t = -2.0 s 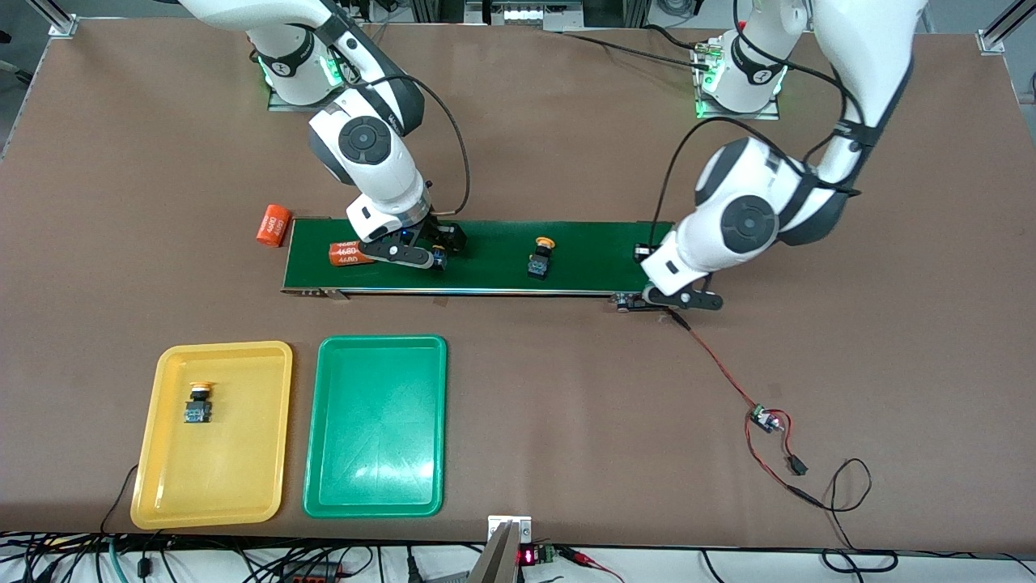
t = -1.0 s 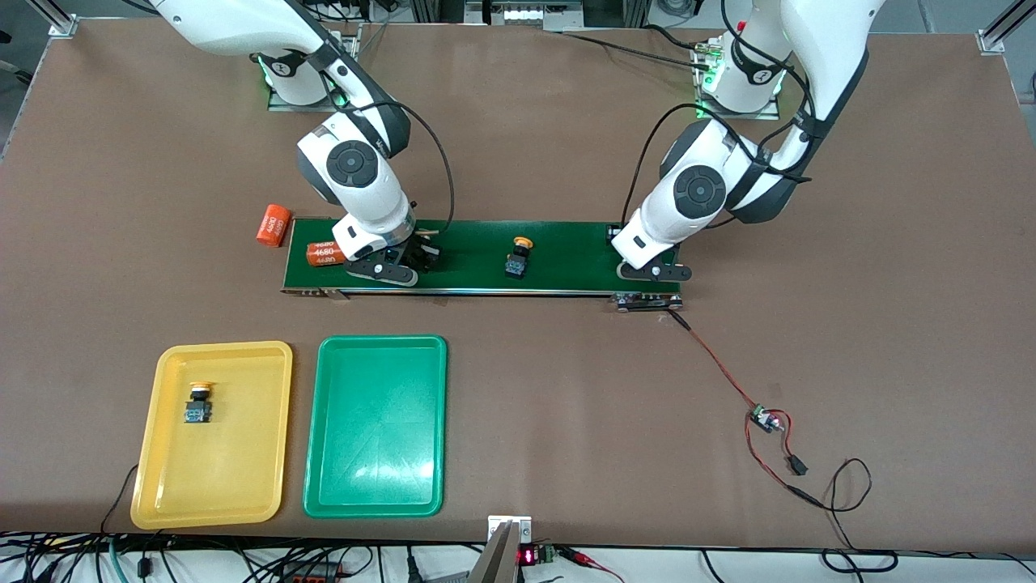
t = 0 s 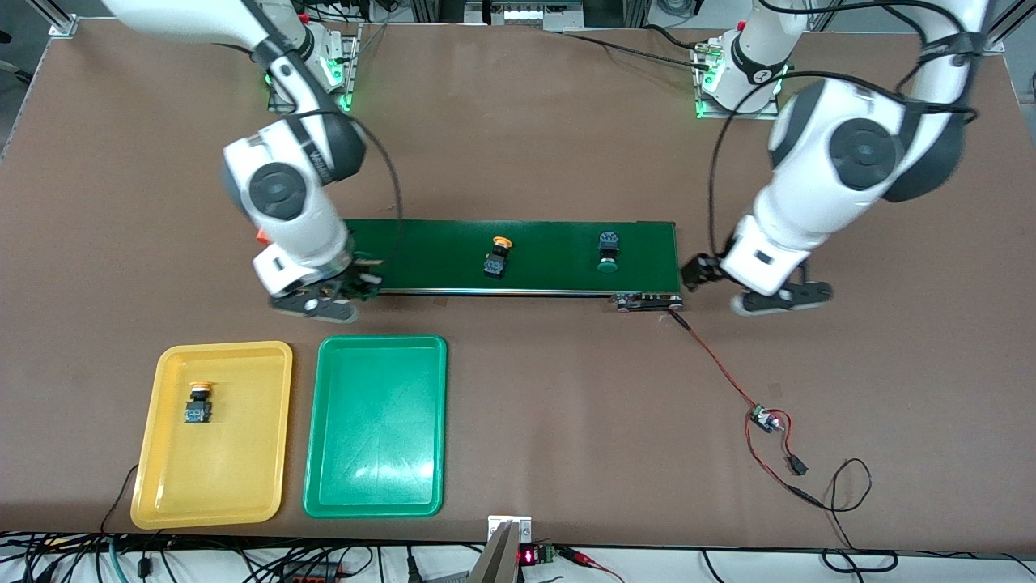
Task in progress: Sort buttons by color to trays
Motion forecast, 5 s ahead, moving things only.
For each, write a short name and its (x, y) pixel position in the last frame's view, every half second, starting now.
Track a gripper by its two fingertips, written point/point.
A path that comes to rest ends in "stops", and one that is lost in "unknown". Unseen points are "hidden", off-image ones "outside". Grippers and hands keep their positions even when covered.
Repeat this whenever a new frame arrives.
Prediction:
green push button: (359, 277) (292, 305) (257, 329) (266, 347) (301, 367) (327, 388) (345, 397) stops
yellow push button: (497, 258) (488, 258) (477, 258) (467, 258) (457, 256) (446, 256) (435, 256) (425, 256) (415, 256) (406, 256) (397, 256)
green push button with black body: (607, 251) (598, 251) (587, 251) (577, 251) (567, 251) (556, 251) (545, 251) (535, 251) (525, 251) (516, 251) (507, 251)
orange cylinder: hidden (298, 261) (289, 268) (261, 286) hidden hidden (241, 296) hidden hidden hidden (241, 296)
robot's left gripper: (688, 285)/(739, 278) (810, 295)/(871, 289) (877, 269)/(939, 271) (890, 257)/(954, 258) (891, 253)/(955, 253) (895, 255)/(960, 254) (897, 238)/(961, 237) stops
robot's right gripper: (348, 293)/(365, 296) (282, 329)/(298, 332) (238, 356)/(255, 357) (245, 368)/(262, 369) (295, 393)/(312, 392) (317, 411)/(333, 410) (340, 416)/(356, 414) (323, 420)/(362, 417) (298, 408)/(345, 406) (299, 358)/(345, 366) (308, 295)/(351, 311)

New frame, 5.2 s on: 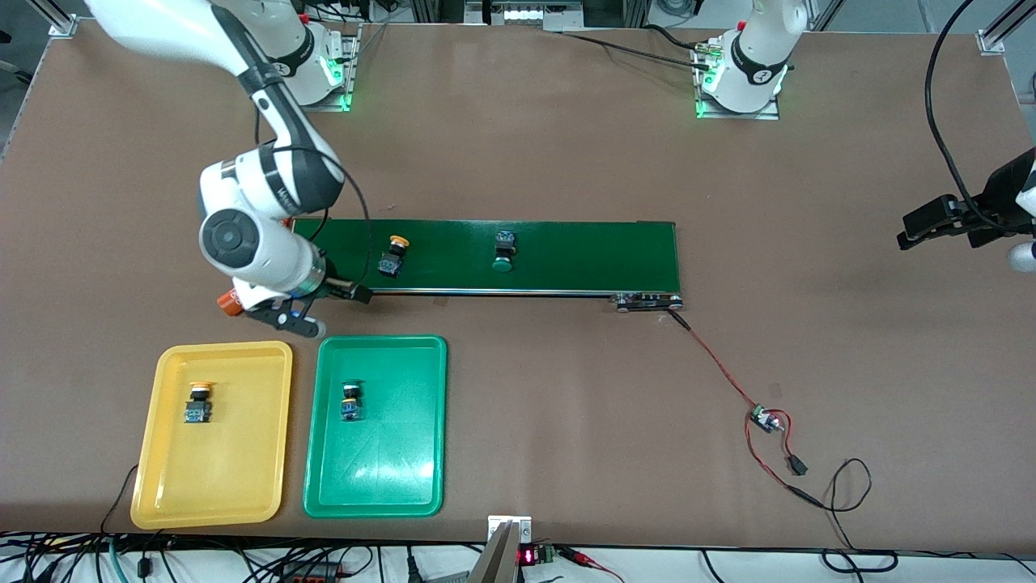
yellow push button: (393, 256) (384, 256) (375, 259) (367, 263) (321, 292) (279, 343) (268, 364) (260, 382) (252, 398) stops
green push button with black body: (503, 251) (495, 250) (486, 249) (476, 249) (465, 249) (454, 249) (444, 249) (434, 249) (424, 249) (413, 249) (403, 249)
robot's right gripper: (319, 283)/(361, 298) (347, 258)/(387, 271) (354, 256)/(392, 267) (360, 263)/(378, 269) (313, 295)/(333, 300) (270, 348)/(290, 351) (240, 381)/(260, 382) (234, 396)/(254, 397) (236, 400)/(262, 401) (227, 393)/(271, 395) (271, 335)/(312, 346)

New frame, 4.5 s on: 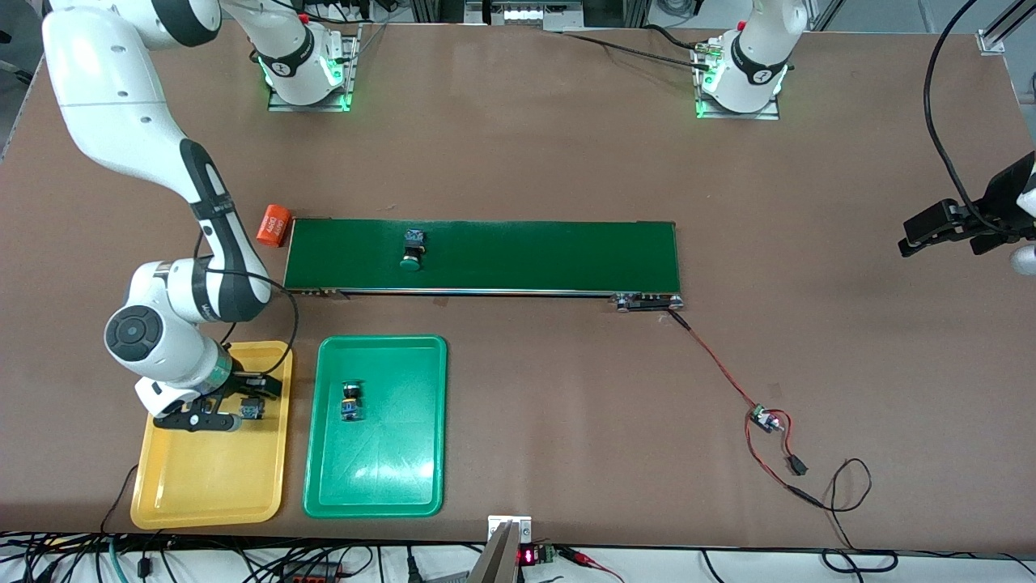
green push button with black body: (413, 249) (403, 249) (393, 249) (383, 249) (372, 250) (364, 253) (361, 273) (365, 315) (370, 356) (379, 371) (391, 377)
robot's right gripper: (227, 393)/(271, 396) (271, 335)/(312, 346) (314, 286)/(352, 303) (337, 254)/(375, 270) (350, 244)/(387, 258) (358, 250)/(375, 256) (345, 267)/(365, 273) (329, 323)/(352, 325) (356, 374)/(378, 372) (367, 395)/(387, 392) (386, 392)/(407, 388)

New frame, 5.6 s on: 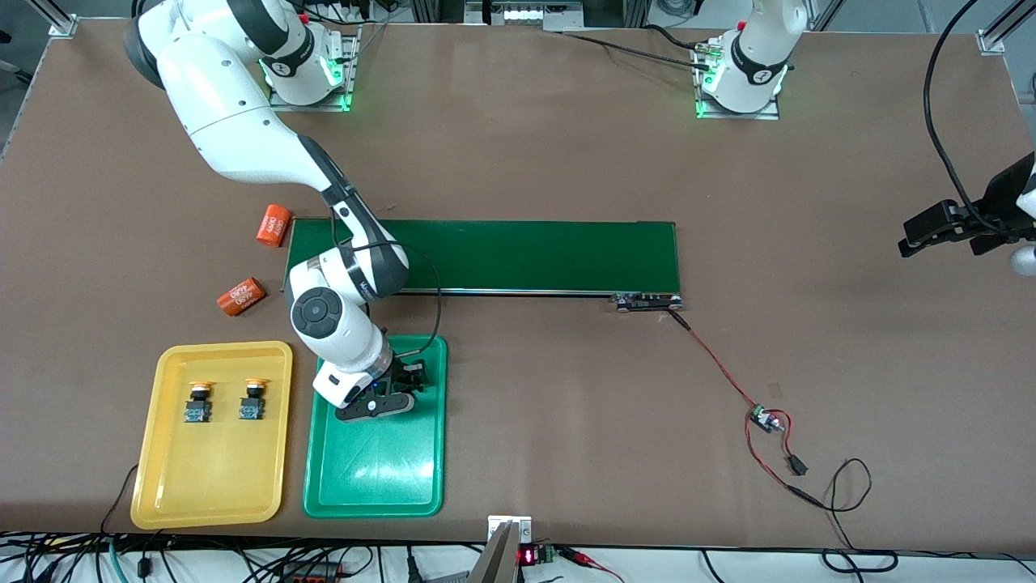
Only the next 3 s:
robot's right gripper: (386, 395)/(418, 388) (354, 402)/(399, 395) (270, 379)/(322, 378) (193, 336)/(248, 339) (145, 263)/(206, 268) (115, 201)/(177, 208) (82, 195)/(144, 202)

